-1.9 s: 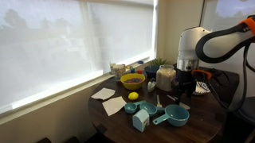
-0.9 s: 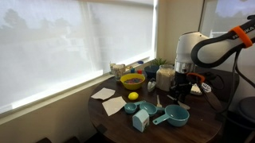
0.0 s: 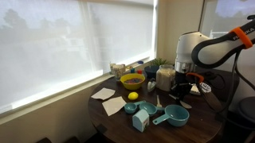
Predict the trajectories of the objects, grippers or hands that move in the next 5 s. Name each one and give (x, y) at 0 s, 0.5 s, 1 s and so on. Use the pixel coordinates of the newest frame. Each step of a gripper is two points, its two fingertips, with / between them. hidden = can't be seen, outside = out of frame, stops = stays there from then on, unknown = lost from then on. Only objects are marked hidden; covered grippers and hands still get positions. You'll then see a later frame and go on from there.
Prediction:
white plastic spoon: (181, 102) (181, 102) (181, 100) (182, 93) (179, 83) (178, 76) (178, 67) (177, 64) (175, 62) (174, 60) (170, 59)
gripper: (180, 101)/(178, 102) (180, 101)/(178, 102) (180, 100)/(179, 101) (182, 93)/(180, 93) (179, 83)/(178, 84) (177, 75)/(175, 76) (175, 66)/(174, 66) (176, 62)/(174, 63) (175, 60)/(173, 61) (174, 60)/(173, 61) (170, 59)/(168, 59)

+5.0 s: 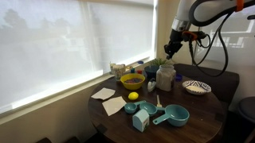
white plastic spoon: (170, 59) (165, 62) (164, 64) (164, 64) (165, 62) (166, 60) (167, 58) (167, 59) (167, 59) (167, 56) (170, 56)
gripper: (170, 59)/(168, 59) (164, 62)/(163, 62) (162, 64)/(161, 64) (163, 64)/(161, 63) (165, 62)/(164, 61) (167, 61)/(166, 60) (167, 59)/(166, 58) (167, 59)/(166, 58) (167, 60)/(166, 58) (167, 58)/(166, 56) (168, 56)/(167, 54)

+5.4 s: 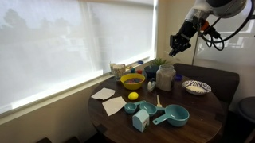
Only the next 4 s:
white plastic spoon: (173, 56) (170, 60) (167, 66) (171, 82) (178, 100) (180, 102) stops
gripper: (172, 57)/(171, 56) (169, 60)/(168, 60) (167, 66)/(165, 65) (172, 87)/(170, 88) (178, 102)/(177, 103) (179, 102)/(178, 103) (179, 102)/(176, 104) (181, 89)/(174, 93) (199, 68)/(190, 72)

